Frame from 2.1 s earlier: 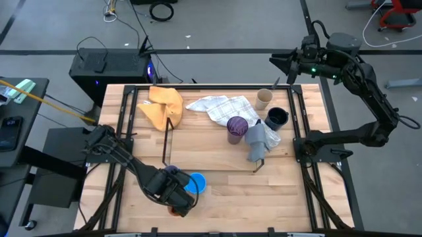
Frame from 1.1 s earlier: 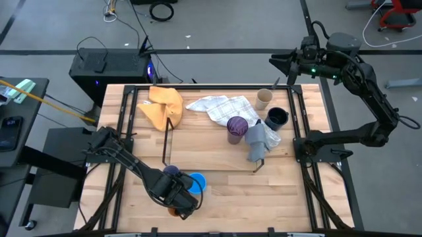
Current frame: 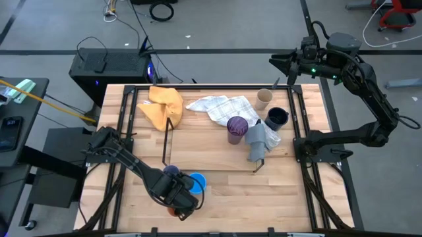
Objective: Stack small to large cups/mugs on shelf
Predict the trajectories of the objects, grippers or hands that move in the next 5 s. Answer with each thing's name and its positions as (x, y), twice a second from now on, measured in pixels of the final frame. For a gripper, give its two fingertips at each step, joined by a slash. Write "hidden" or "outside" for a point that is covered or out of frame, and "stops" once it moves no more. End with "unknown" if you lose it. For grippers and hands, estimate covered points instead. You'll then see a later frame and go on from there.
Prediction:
robot's left gripper: (175, 198)/(180, 205) (176, 199)/(180, 206) (179, 193)/(183, 202) (173, 188)/(178, 198) (173, 178)/(177, 186) (174, 176)/(177, 184) (176, 175)/(180, 183) (175, 177)/(177, 183) (176, 180)/(176, 180) (180, 181)/(180, 181) (185, 172)/(185, 172)

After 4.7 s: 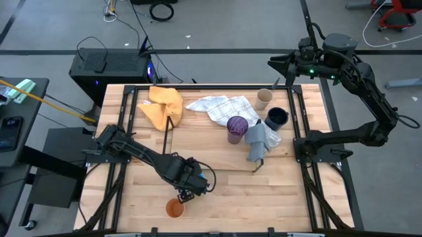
robot's left gripper: (181, 179)/(181, 179) (189, 163)/(189, 163) (195, 139)/(195, 139) (205, 133)/(205, 133) (209, 132)/(209, 132) (208, 134)/(208, 134) (210, 131)/(210, 131) (204, 135)/(204, 135) (207, 134)/(207, 134) (208, 135)/(208, 135) (208, 138)/(208, 138)
robot's right gripper: (267, 62)/(270, 59) (267, 65)/(270, 62) (265, 66)/(267, 62) (263, 68)/(265, 64) (263, 68)/(266, 64) (263, 68)/(266, 64) (263, 69)/(265, 65) (265, 71)/(268, 68) stops

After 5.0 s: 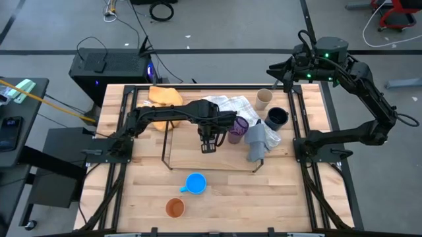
robot's left gripper: (208, 138)/(208, 138) (209, 136)/(209, 140) (209, 135)/(209, 140) (208, 131)/(209, 139) (215, 127)/(216, 135) (249, 111)/(249, 121) (243, 133)/(244, 145) (208, 98)/(211, 110) (204, 98)/(207, 109) (196, 96)/(200, 105) (195, 94)/(198, 103)
robot's right gripper: (266, 71)/(268, 67) (266, 71)/(268, 67) (266, 71)/(268, 68) (266, 72)/(268, 68) (266, 72)/(269, 68) (268, 70)/(271, 66) (289, 75)/(293, 72) (288, 100)/(292, 97) (282, 105)/(287, 102) (286, 105)/(290, 102) (281, 107)/(285, 104)

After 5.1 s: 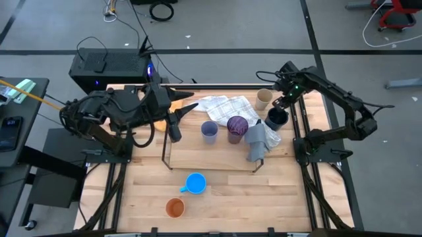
dark navy mug: (276, 118) (276, 118) (276, 118) (276, 118) (272, 117) (275, 118) (279, 117) (280, 117) (279, 109) (274, 97) (251, 100)
robot's right gripper: (280, 107)/(284, 104) (279, 111)/(283, 108) (279, 112)/(283, 109) (277, 111)/(281, 109) (278, 111)/(279, 110) (280, 111)/(280, 111) (285, 111)/(285, 111) (287, 111)/(287, 111) (286, 105)/(286, 105) (284, 90)/(285, 90) (261, 98)/(261, 98)

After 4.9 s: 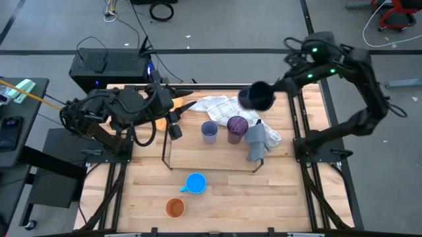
dark navy mug: (256, 97) (231, 112) (214, 122) (211, 125) (210, 126) (209, 128) (208, 128) (209, 127) (208, 125) (205, 119) (198, 106)
robot's left gripper: (193, 92)/(196, 101) (189, 104)/(191, 114) (194, 117)/(193, 127) (202, 127)/(199, 134) (203, 128)/(200, 136) (202, 132)/(198, 139) (202, 131)/(199, 137) (204, 134)/(203, 135) (203, 133)/(203, 134) (201, 130)/(201, 131) (191, 112)/(191, 113)
robot's right gripper: (268, 90)/(268, 90) (236, 114)/(237, 114) (223, 113)/(223, 112) (219, 115)/(219, 115) (217, 120)/(217, 120) (214, 120)/(214, 120) (212, 119)/(212, 119) (209, 116)/(209, 116) (207, 116)/(208, 114) (211, 94)/(213, 92) (234, 73)/(237, 72)

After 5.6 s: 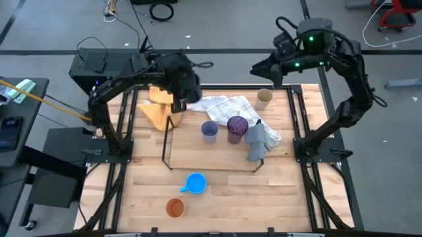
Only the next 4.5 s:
dark navy mug: (189, 90) (189, 110) (186, 115) (188, 126) (188, 130) (188, 132) (187, 135) stops
robot's left gripper: (191, 93)/(191, 94) (192, 109)/(192, 110) (190, 114)/(190, 115) (189, 128)/(189, 129) (192, 128)/(192, 129) (190, 136)/(190, 137) (191, 139)/(192, 140) stops

